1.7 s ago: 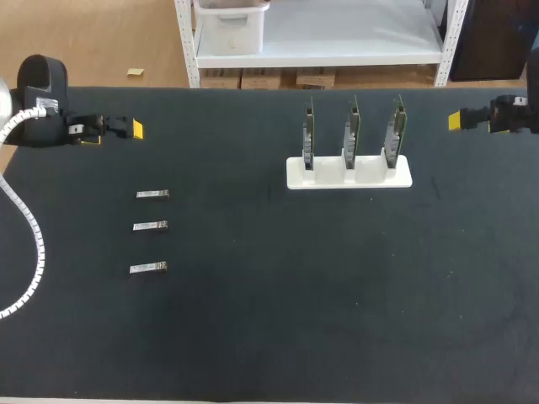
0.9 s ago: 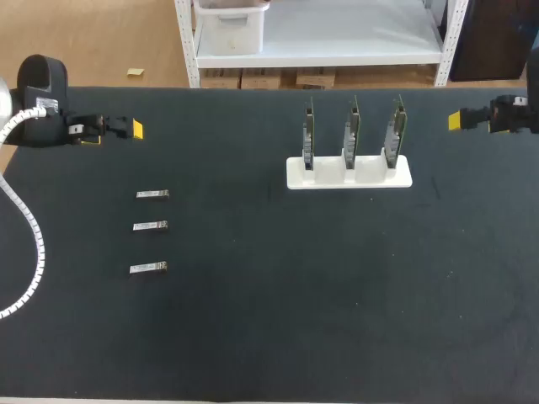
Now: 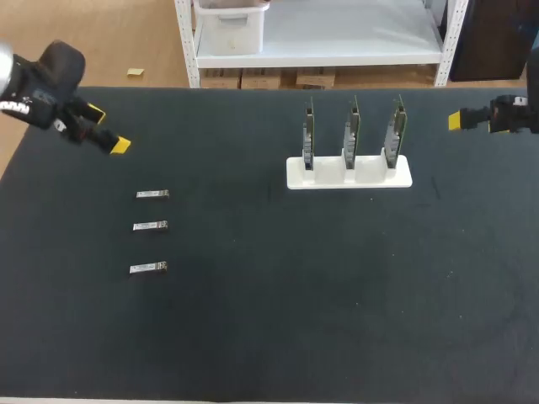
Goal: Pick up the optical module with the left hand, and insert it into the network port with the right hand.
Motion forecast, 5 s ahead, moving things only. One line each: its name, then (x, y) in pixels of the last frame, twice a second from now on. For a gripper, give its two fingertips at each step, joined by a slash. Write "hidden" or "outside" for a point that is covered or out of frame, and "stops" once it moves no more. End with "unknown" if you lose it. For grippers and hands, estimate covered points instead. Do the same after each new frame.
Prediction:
silver optical module: (152, 194) (152, 194) (152, 194) (152, 194) (152, 194) (152, 194) (152, 192) (148, 177) (144, 111) (177, 47) (231, 32)
robot's left gripper: (101, 120)/(124, 147) (122, 140)/(129, 179) (136, 156)/(137, 196) (140, 167)/(138, 206) (141, 174)/(139, 213) (143, 178)/(141, 216) (143, 190)/(142, 206) (139, 186)/(139, 191) (126, 120)/(129, 124) (171, 51)/(175, 54) (227, 45)/(229, 50)

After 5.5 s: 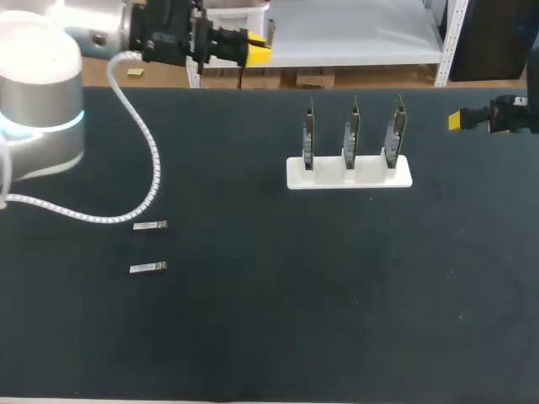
silver optical module: (270, 36) (303, 50) (312, 56) (314, 64) (314, 71) (313, 75) (313, 79) stops
robot's left gripper: (271, 51)/(271, 55) (303, 63)/(303, 68) (312, 71)/(312, 75) (313, 77)/(314, 81) (314, 84)/(315, 88) (312, 87)/(313, 91) (313, 93)/(314, 97) stops
robot's right gripper: (453, 127)/(490, 129) (453, 127)/(490, 129) (453, 127)/(490, 129) (453, 127)/(490, 129) (453, 127)/(490, 129) (453, 127)/(490, 129) (453, 127)/(490, 129) (453, 127)/(490, 129) (440, 110)/(476, 102) (395, 88)/(420, 65) (361, 99)/(366, 66)

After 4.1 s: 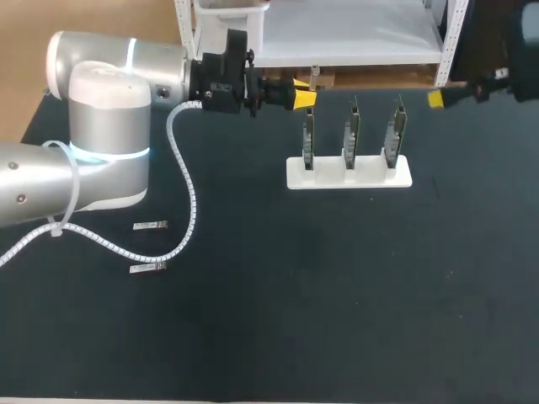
robot's right gripper: (434, 103)/(469, 92) (386, 87)/(409, 62) (357, 103)/(357, 68) (337, 92)/(331, 64) (328, 84)/(324, 59) (323, 92)/(320, 66) (317, 92)/(313, 65) (314, 91)/(310, 64) (312, 92)/(308, 65) (311, 84)/(309, 73) (312, 81)/(311, 77)

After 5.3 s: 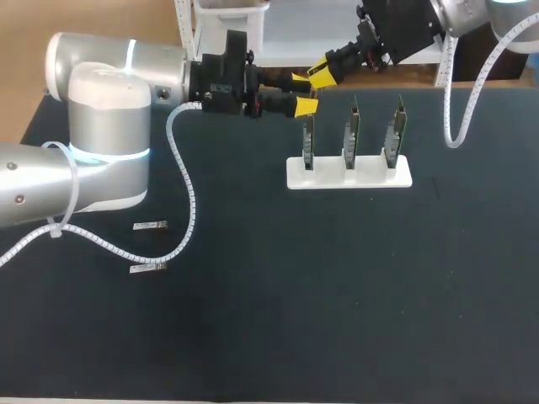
robot's left gripper: (311, 88)/(315, 104) (301, 89)/(307, 119) (290, 100)/(294, 128) (286, 109)/(290, 137) (290, 116)/(292, 144) (292, 113)/(293, 140) stops

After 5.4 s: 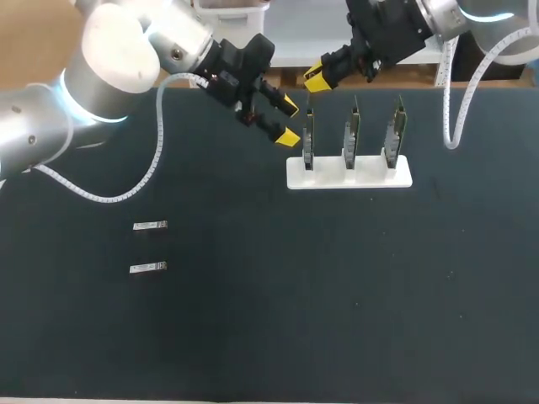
robot's left gripper: (294, 114)/(295, 141) (299, 118)/(298, 147) (295, 123)/(295, 153) stops

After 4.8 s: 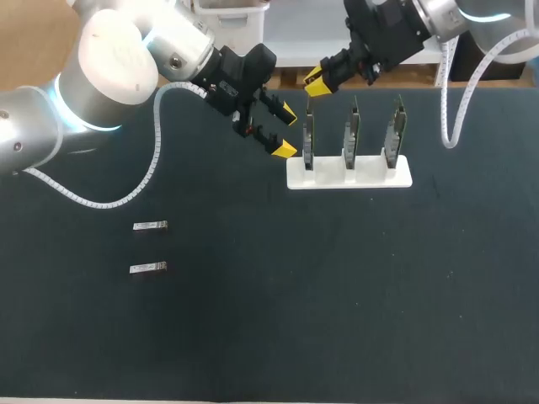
silver optical module: (312, 96) (312, 97) (311, 98) (311, 98) (311, 98) (311, 103) (310, 109) (309, 115) (309, 117) stops
robot's right gripper: (309, 91)/(308, 86) (309, 94)/(309, 89) (308, 93)/(307, 88) (307, 94)/(307, 89) (308, 93)/(308, 88) (308, 98)/(307, 93) (307, 102)/(306, 91) (315, 103)/(311, 78) (310, 97)/(310, 93) (308, 100)/(308, 100) (306, 103)/(306, 103)

